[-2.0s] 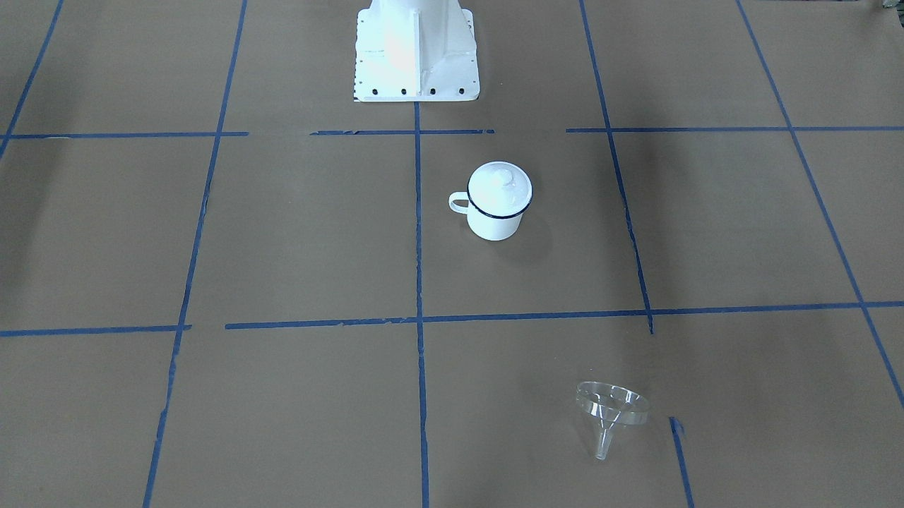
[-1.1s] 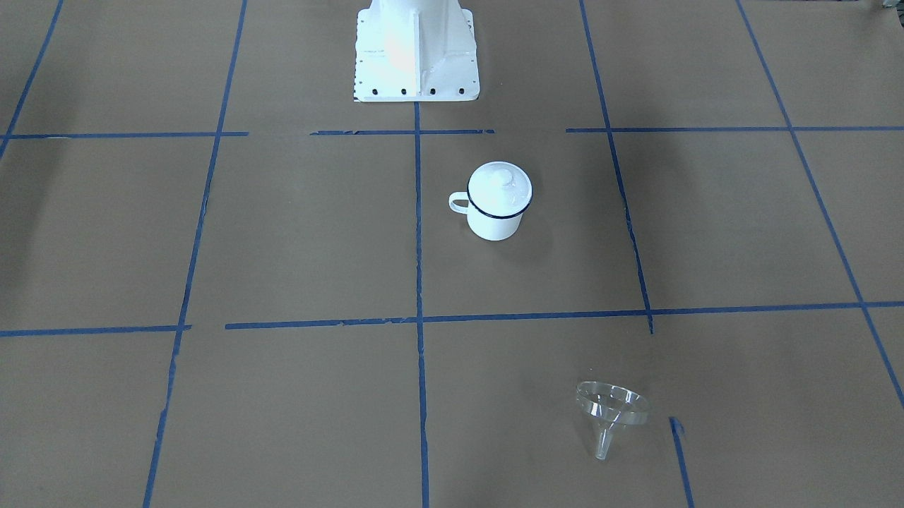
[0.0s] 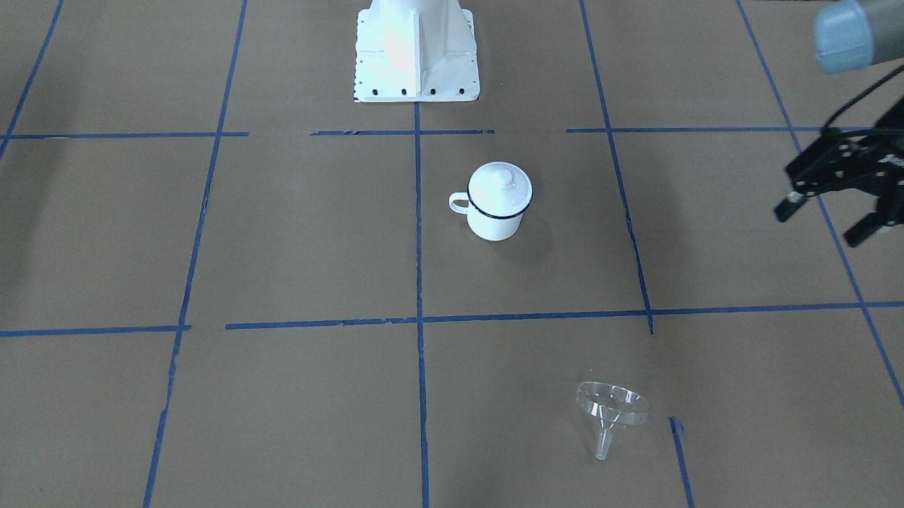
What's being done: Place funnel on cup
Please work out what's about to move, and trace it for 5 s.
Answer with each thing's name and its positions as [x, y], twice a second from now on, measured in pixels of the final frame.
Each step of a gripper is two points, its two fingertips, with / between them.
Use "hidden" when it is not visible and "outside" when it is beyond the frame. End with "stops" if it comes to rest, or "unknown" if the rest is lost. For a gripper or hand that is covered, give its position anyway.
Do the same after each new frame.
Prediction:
white lid with knob: [500, 185] [500, 185] [500, 185] [500, 185] [500, 185] [500, 185] [500, 185] [500, 185] [500, 185] [513, 178] [553, 162]
robot's left gripper: [848, 241]/[781, 218] [619, 215]/[563, 209] [533, 172]/[479, 177] [529, 172]/[478, 180] [533, 175]/[482, 182] [536, 181]/[486, 187] [533, 180]/[483, 186] [522, 182]/[488, 187] [514, 182]/[494, 185] [519, 176]/[499, 178] [567, 154]/[546, 154]

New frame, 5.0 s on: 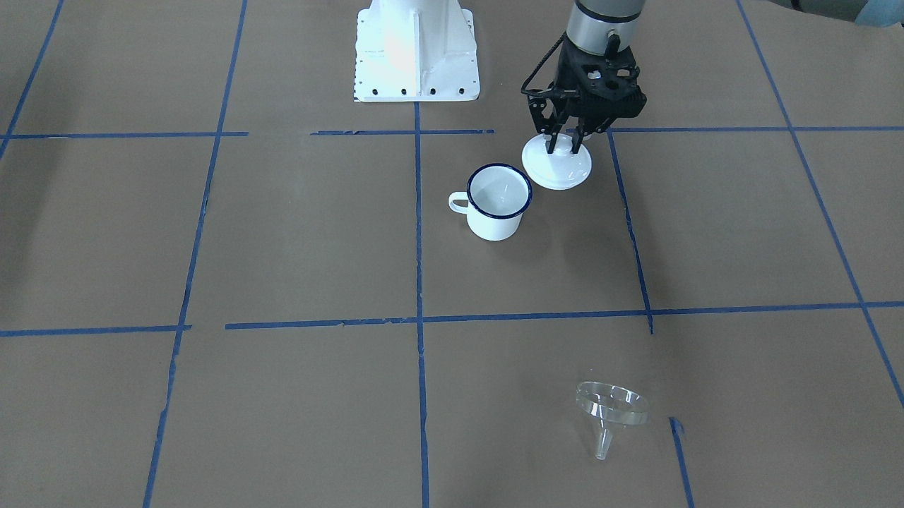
white lid with knob: [557, 161] [582, 185] [607, 208] [604, 211] [600, 214] stops
robot's left gripper: [573, 153]/[551, 153] [620, 168]/[601, 167] [622, 202]/[604, 201] [615, 207]/[597, 206] [612, 210]/[594, 209] [612, 213]/[594, 212] [610, 216]/[591, 215] [629, 215]/[580, 212] [616, 234]/[582, 244] [582, 295]/[575, 321] [593, 351]/[598, 380]

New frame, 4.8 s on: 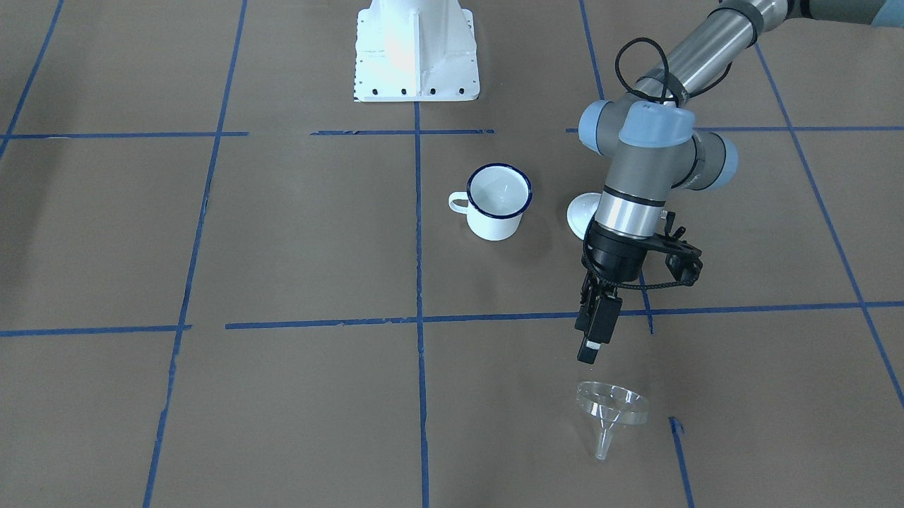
clear funnel: [610, 412] [610, 412] [610, 412] [610, 413] [609, 415] [586, 382] [557, 303] [550, 204] [545, 120] [532, 140] [518, 162]
robot's left gripper: [583, 331]/[584, 359] [606, 371]/[614, 402] [621, 399]/[631, 431] [620, 411]/[627, 435] [621, 426]/[621, 427] [598, 407]/[598, 408] [542, 285]/[541, 286] [521, 160]/[520, 161] [508, 130]/[506, 131] [500, 157]/[498, 158] [486, 191]/[484, 192]

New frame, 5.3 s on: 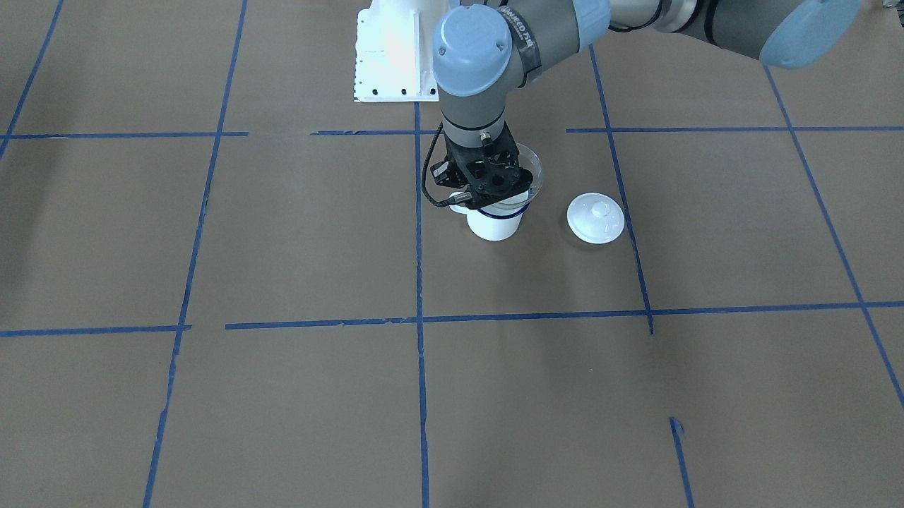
robot's left gripper: [479, 189]/[477, 190] [476, 189]/[474, 189] [474, 190]/[472, 190] [479, 192]/[470, 195] [508, 184]/[465, 195] [637, 189]/[574, 189] [901, 206]/[833, 198] outside outside outside outside

